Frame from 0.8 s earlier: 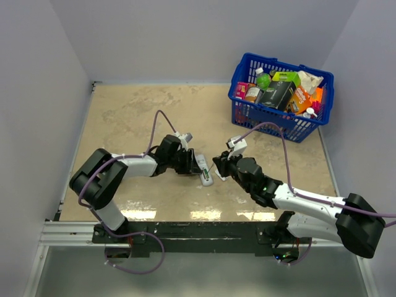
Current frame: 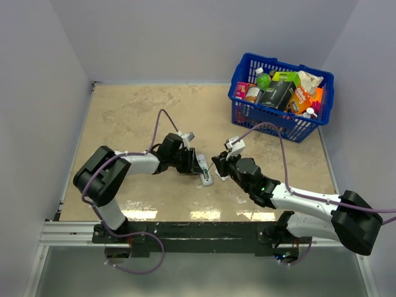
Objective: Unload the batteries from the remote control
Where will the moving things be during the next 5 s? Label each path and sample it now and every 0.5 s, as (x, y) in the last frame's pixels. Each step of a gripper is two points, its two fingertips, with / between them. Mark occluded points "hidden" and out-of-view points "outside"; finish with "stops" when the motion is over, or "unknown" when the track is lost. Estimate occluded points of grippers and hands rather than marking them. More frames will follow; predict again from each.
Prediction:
green battery: (206, 174) (206, 174) (206, 174) (198, 187) (189, 199) (180, 202) (174, 202) stops
green battery: (204, 175) (204, 175) (204, 175) (204, 175) (204, 175) (189, 170) (185, 168) stops
thin clear-handled screwdriver: (214, 162) (213, 161) (212, 161) (213, 162) (215, 163) (211, 164) hidden (217, 188) (217, 190) stops
robot's left gripper: (198, 171)/(202, 171) (198, 171)/(202, 171) (198, 171)/(202, 171) (198, 172)/(202, 171) (198, 172)/(201, 172) (197, 161)/(205, 161) (175, 146)/(192, 146) (158, 164)/(177, 164) (163, 163)/(180, 166) (164, 163)/(181, 166) (163, 142)/(179, 148)
robot's right gripper: (214, 157)/(215, 157) (212, 158)/(213, 158) (207, 159)/(209, 158) (211, 161)/(212, 160) (213, 160)/(214, 160) (208, 164)/(209, 164) (207, 161)/(209, 161) (215, 177)/(217, 176) (212, 177)/(215, 177) (209, 172)/(218, 170) (222, 147)/(241, 144)

